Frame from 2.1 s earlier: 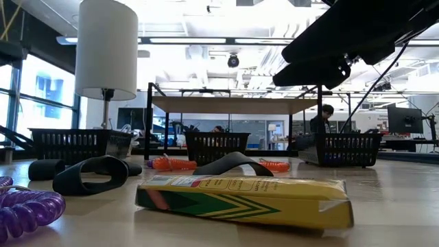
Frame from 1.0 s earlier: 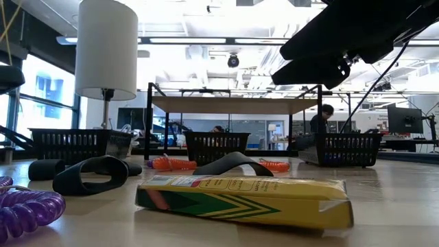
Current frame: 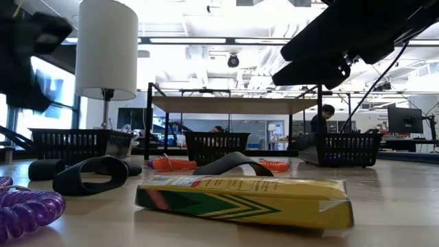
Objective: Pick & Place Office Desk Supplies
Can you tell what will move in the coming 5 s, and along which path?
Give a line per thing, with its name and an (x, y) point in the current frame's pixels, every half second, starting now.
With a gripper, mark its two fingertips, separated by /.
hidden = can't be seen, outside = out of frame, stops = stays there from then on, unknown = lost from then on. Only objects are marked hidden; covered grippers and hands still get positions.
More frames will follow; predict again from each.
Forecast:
black rubber band loop: (31, 100) (106, 67) (92, 104) (88, 121) hidden hidden hidden hidden hidden hidden hidden
robot's left gripper: (43, 104)/(42, 104) (112, 74)/(112, 74) (95, 110)/(95, 110) (88, 125)/(90, 127) (92, 123)/(92, 127) (82, 112)/(81, 114) (87, 106)/(84, 104) (93, 103)/(90, 101) (92, 101)/(88, 99) (94, 99)/(90, 97) (96, 98)/(92, 96)
robot's right gripper: (283, 57)/(274, 80) (284, 61)/(275, 83) (286, 65)/(277, 86) (286, 65)/(277, 86) (286, 65)/(277, 86) outside/(296, 25) outside outside outside outside outside

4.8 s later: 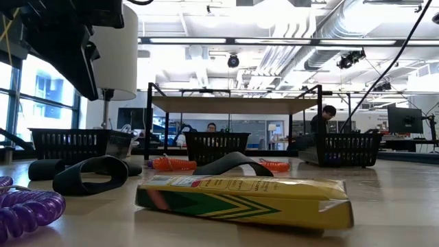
blue spiral wrist coil: hidden hidden hidden hidden hidden (395, 44) (336, 69) (316, 108) (327, 137) (331, 147) (333, 150)
robot's left gripper: (95, 99)/(92, 96) (96, 98)/(93, 95) (99, 99)/(96, 96) (98, 110)/(95, 109) (99, 110)/(95, 108) (99, 109)/(95, 108) (99, 109)/(95, 108) (100, 109)/(96, 108) (106, 107)/(102, 105) stops
robot's right gripper: outside outside outside outside outside (414, 30)/(414, 30) (320, 66)/(320, 66) (312, 101)/(312, 101) (326, 136)/(327, 136) (329, 121)/(332, 121) (323, 60)/(318, 73)

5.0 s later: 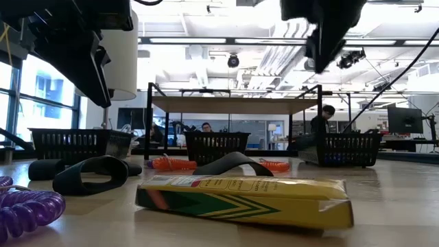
orange spiral wrist coil: (272, 167) (272, 167) (272, 167) (272, 167) (272, 167) (278, 167) (289, 137) (322, 107) (355, 88) (333, 99) (336, 119)
robot's right gripper: (323, 60)/(318, 73) (291, 77)/(277, 82) (284, 145)/(274, 142) (278, 172)/(269, 167) (277, 176)/(268, 171) (274, 174)/(272, 174) (275, 151)/(275, 151) (328, 94)/(328, 94) (352, 87)/(352, 87) (324, 99)/(324, 99) (329, 132)/(329, 132)

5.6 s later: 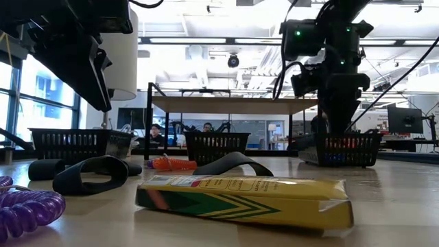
robot's right gripper: (334, 141)/(334, 141) (334, 141)/(333, 141) (335, 124)/(334, 126) (364, 96)/(365, 99) (367, 70)/(373, 74) (360, 83)/(371, 84) (355, 115)/(366, 116) (357, 135)/(369, 136) (358, 157)/(370, 157) (363, 161)/(367, 161) (369, 139)/(369, 139)

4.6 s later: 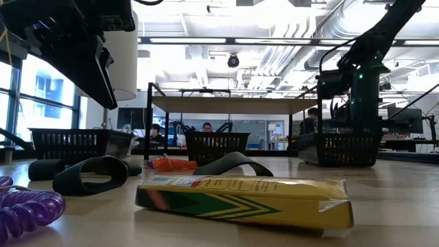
black rubber band loop: hidden hidden (343, 64) (313, 18) (293, 1) (282, 1) (275, 1) (268, 1) (260, 3) (253, 5) (249, 6)
robot's left gripper: (115, 107)/(111, 106) (115, 107)/(111, 106) (117, 106)/(114, 104) (125, 100)/(123, 97) (134, 96)/(134, 90) (151, 90)/(151, 72) (202, 34)/outside (217, 20)/outside (225, 6)/outside (240, 8)/outside (246, 13)/outside
robot's right gripper: (364, 160)/(365, 160) (368, 129)/(368, 129) (342, 69)/(342, 69) (305, 20)/(305, 20) outside outside outside outside (242, 3)/(242, 3) (241, 6)/(241, 6) (242, 8)/(242, 8)

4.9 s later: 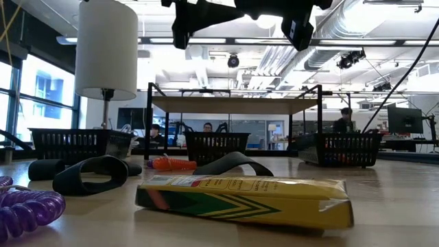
black rubber band loop: (249, 6) (249, 7) (249, 7) (248, 6) (240, 3) (226, 1) (194, 5) (144, 39) (102, 75) (87, 107) (88, 125)
robot's left gripper: (246, 12)/outside (248, 18)/outside (250, 12)/outside (252, 3)/outside outside outside (203, 3)/(203, 3) (151, 41)/(151, 41) (111, 76)/(111, 76) (91, 111)/(91, 111) (95, 133)/(95, 133)
robot's right gripper: (242, 8)/(242, 8) (242, 8)/(242, 8) (242, 8)/(242, 8) (242, 8)/(242, 8) outside/(244, 4) outside/(246, 12) outside/(247, 12) outside/(247, 13) outside/(247, 17) outside/(247, 20) outside/(248, 20)

